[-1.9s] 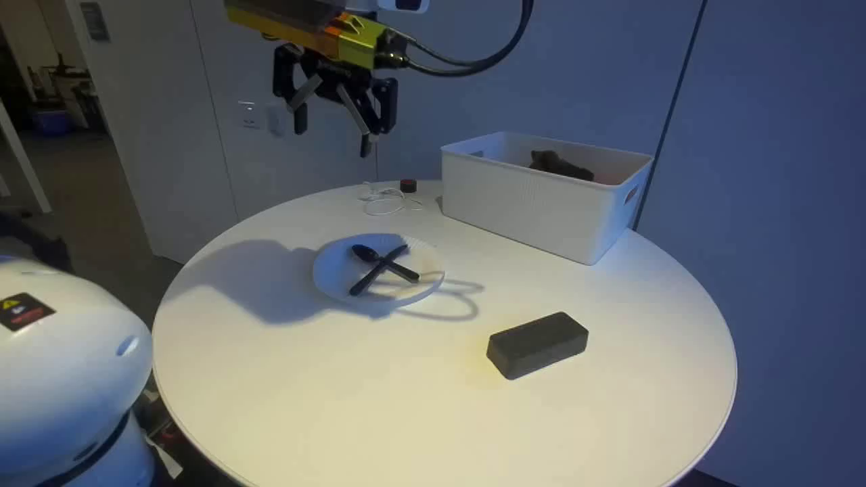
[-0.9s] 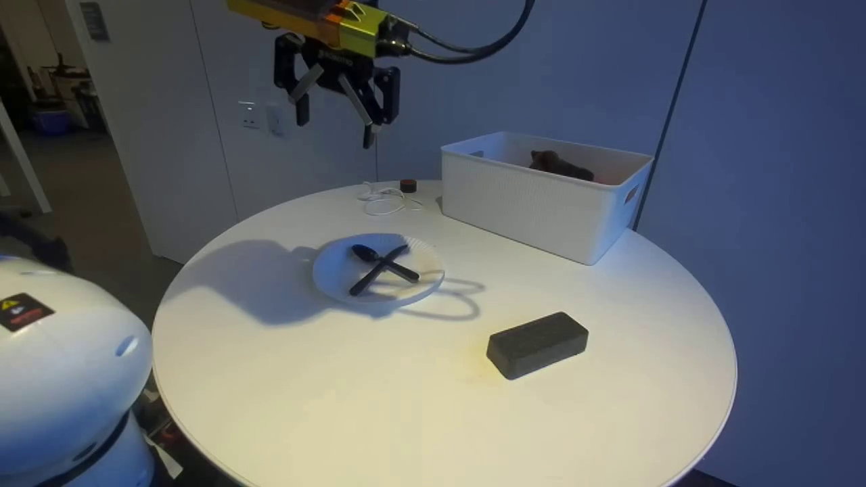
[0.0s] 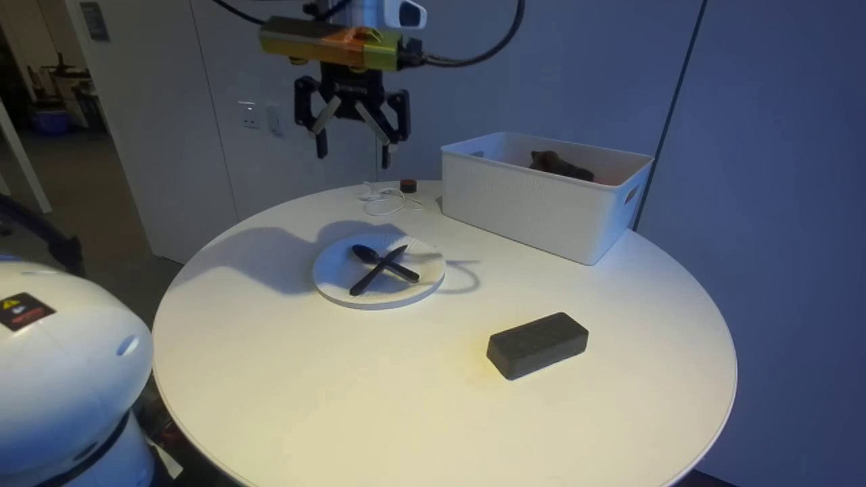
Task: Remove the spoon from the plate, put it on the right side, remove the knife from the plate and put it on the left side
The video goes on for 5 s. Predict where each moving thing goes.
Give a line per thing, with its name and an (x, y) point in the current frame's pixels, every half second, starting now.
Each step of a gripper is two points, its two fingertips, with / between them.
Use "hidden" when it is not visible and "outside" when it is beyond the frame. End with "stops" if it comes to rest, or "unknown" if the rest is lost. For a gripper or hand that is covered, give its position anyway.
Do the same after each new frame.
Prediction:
black plastic spoon: (383, 262) (383, 262) (383, 262) (383, 262) (383, 262) (385, 262) (391, 261) (403, 255) (401, 238) (437, 225) (470, 241)
black plastic knife: (379, 269) (379, 269) (379, 269) (379, 269) (379, 269) (380, 270) (395, 268) (402, 265) stops
gripper: (385, 166)/(327, 158) (417, 227)/(360, 225) (412, 262)/(357, 265) (415, 254)/(366, 265) (421, 256)/(374, 266) (424, 267)/(379, 276) (415, 271)/(396, 274) (413, 268)/(406, 269) (401, 247)/(392, 247) (439, 220)/(430, 219) (482, 244)/(474, 242)

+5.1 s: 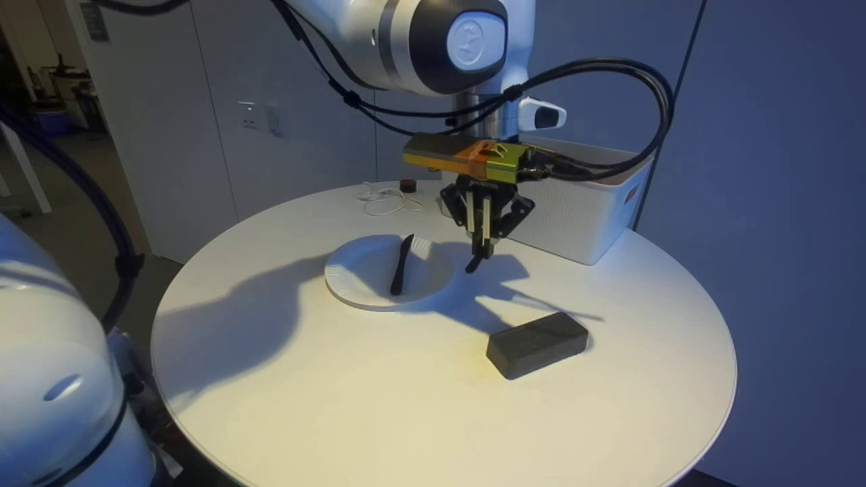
black plastic spoon: (479, 252) (481, 281) (491, 294) stops
black plastic knife: (402, 265) (402, 265) (402, 265) (402, 265) (402, 265) (402, 265) (405, 265) (409, 262) (394, 242) (334, 217) (329, 227)
gripper: (488, 256)/(479, 254) (488, 288)/(479, 285) (509, 262)/(469, 251) (455, 224)/(401, 218) (441, 240)/(389, 238) (432, 264)/(385, 261) (423, 272)/(396, 271) (409, 275)/(406, 275) (393, 259)/(390, 259) (321, 223)/(319, 223) (332, 226)/(332, 226)

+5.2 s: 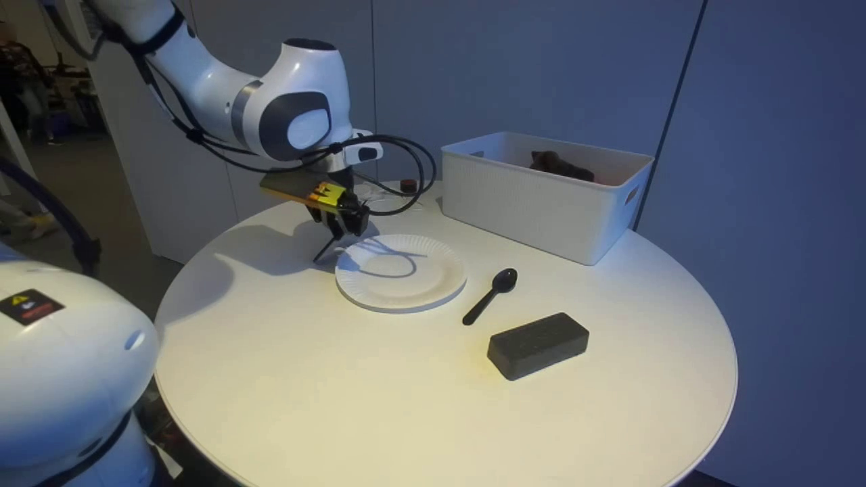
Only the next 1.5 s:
gripper: (341, 240)/(338, 239) (353, 245)/(328, 238) (332, 215)/(293, 205) (349, 162)/(308, 152)

